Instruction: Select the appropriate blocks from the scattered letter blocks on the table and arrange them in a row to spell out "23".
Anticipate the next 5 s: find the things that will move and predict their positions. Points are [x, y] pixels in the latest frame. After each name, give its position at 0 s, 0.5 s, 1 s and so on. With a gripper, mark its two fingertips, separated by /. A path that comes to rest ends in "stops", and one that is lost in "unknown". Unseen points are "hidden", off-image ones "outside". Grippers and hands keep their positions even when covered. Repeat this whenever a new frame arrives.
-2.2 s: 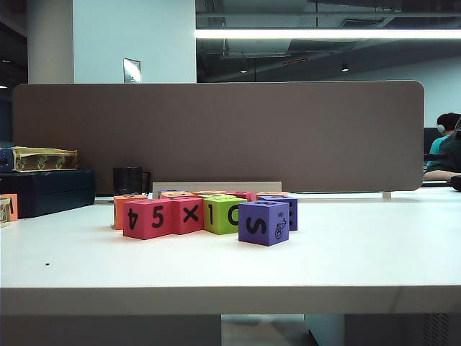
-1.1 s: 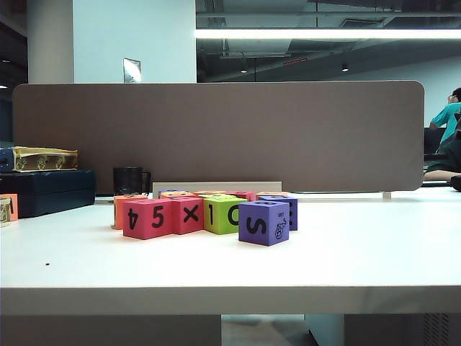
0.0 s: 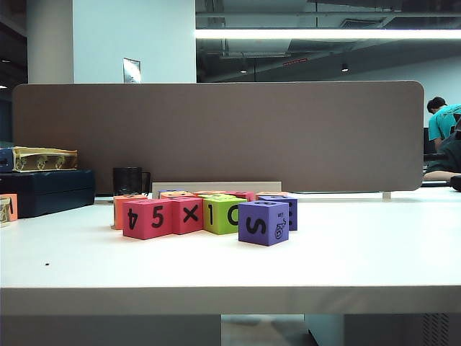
robot's left gripper: outside outside outside outside [22, 38]/[23, 38] [94, 83]/[94, 83] [120, 108]/[121, 108] [129, 131]/[130, 130] [117, 147]/[148, 145] [114, 184]/[148, 178] [113, 198]/[148, 188]

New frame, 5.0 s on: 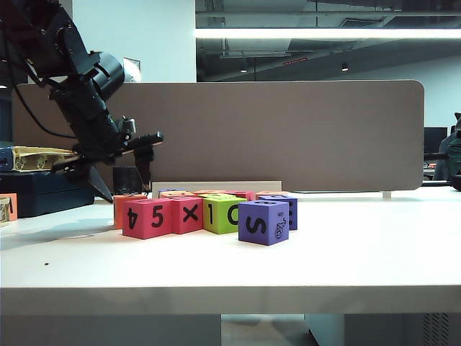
orange block with I and 2: [130, 212] [130, 212] [126, 189] [131, 146] [153, 140] [172, 168] [177, 209] [178, 218] [179, 230] [176, 234] [174, 235]
robot's left gripper: [114, 201]/[149, 191] [112, 210]/[146, 202] [112, 204]/[136, 199] [126, 130]/[148, 123] [142, 136]/[166, 126] [168, 163]/[194, 153] [172, 203]/[201, 195] [167, 215]/[197, 208] [171, 226]/[201, 218] [154, 251]/[202, 241] [153, 243]/[205, 232]

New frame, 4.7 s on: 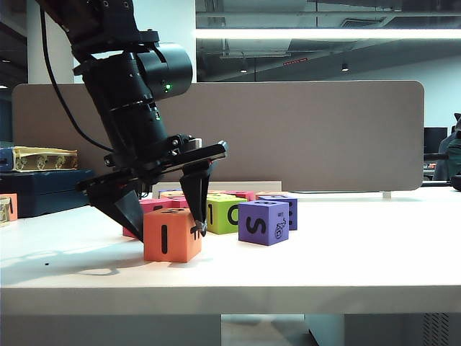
orange block with I and 2: [172, 235] [175, 234] [175, 234] [175, 234] [183, 235] stops
purple block with S: [264, 223] [264, 223] [264, 223] [264, 223] [264, 223] [264, 223] [264, 223] [264, 223] [263, 222] [215, 186] [163, 159]
robot's left gripper: [155, 246]/[204, 236] [165, 220]/[212, 209] [149, 202]/[196, 198] [147, 211]/[196, 203] [162, 213]/[212, 199] [162, 204]/[214, 187] [241, 168]/[280, 163] [245, 209]/[284, 209] [253, 214]/[282, 214] [242, 151]/[266, 155] [149, 149]/[172, 155]

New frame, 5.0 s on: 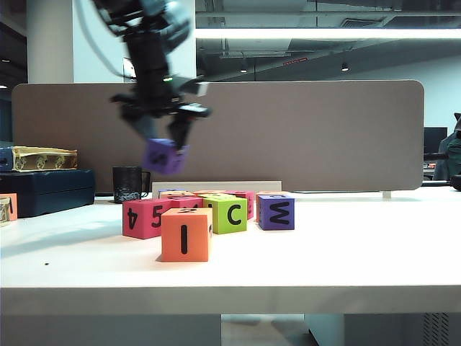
purple block with S: [165, 156] [141, 202] [141, 208] [141, 209] [141, 209] [141, 209] [141, 209] [141, 209] [140, 209] stops
green block with O and 3: [217, 210] [217, 210] [217, 210] [217, 210] [217, 210] [217, 210] [217, 210] [217, 210] [213, 210] [209, 193] [223, 147]
robot's left gripper: [157, 148]/[180, 154] [97, 158]/[134, 159] [171, 159]/[203, 147] [218, 162]/[248, 159] [213, 173]/[241, 175] [214, 189]/[241, 192] [215, 191]/[242, 193] [213, 195]/[239, 199] [214, 195]/[233, 198] [207, 179]/[225, 182] [211, 135]/[230, 135]

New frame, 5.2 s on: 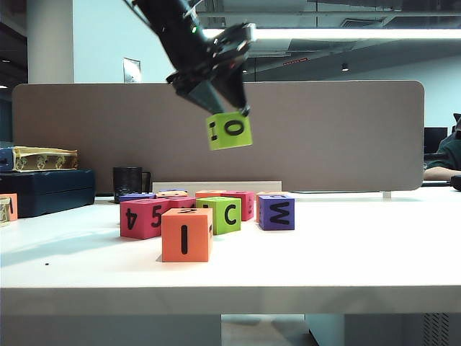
green block with O and 3: [229, 130] [247, 149] [256, 189] [257, 212] [255, 231] [250, 234] stops
robot's left gripper: [228, 117]/[248, 114] [248, 132]/[269, 125] [258, 178]/[279, 175] [262, 210]/[283, 210] [258, 216]/[280, 216] [242, 226]/[269, 227] [258, 194]/[282, 194] [274, 199]/[276, 200] [171, 185]/[171, 185] [160, 194]/[160, 194] [241, 182]/[242, 182]

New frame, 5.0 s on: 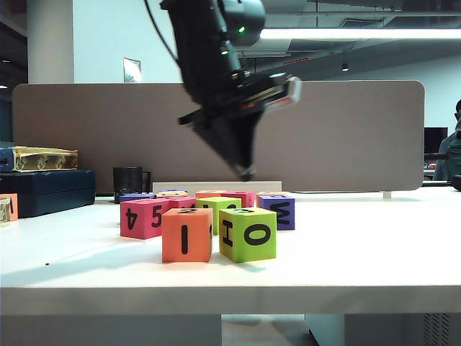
orange block with I and 2: [187, 235] [187, 235] [178, 235] [164, 235] [164, 235] [164, 235] [164, 235] [168, 234] [174, 234] stops
green block with O and 3: [247, 234] [247, 234] [226, 234] [210, 234] [210, 234] [210, 234] [210, 234] [214, 235] [219, 235] stops
robot's left gripper: [250, 179]/[250, 179] [292, 216]/[292, 216] [252, 230]/[253, 230] [268, 223]/[268, 224] [170, 169]/[171, 169] [128, 185]/[129, 185] [128, 223]/[129, 223] [148, 229]/[148, 229] [118, 226]/[119, 226] [140, 159]/[141, 159] [149, 23]/[150, 22]

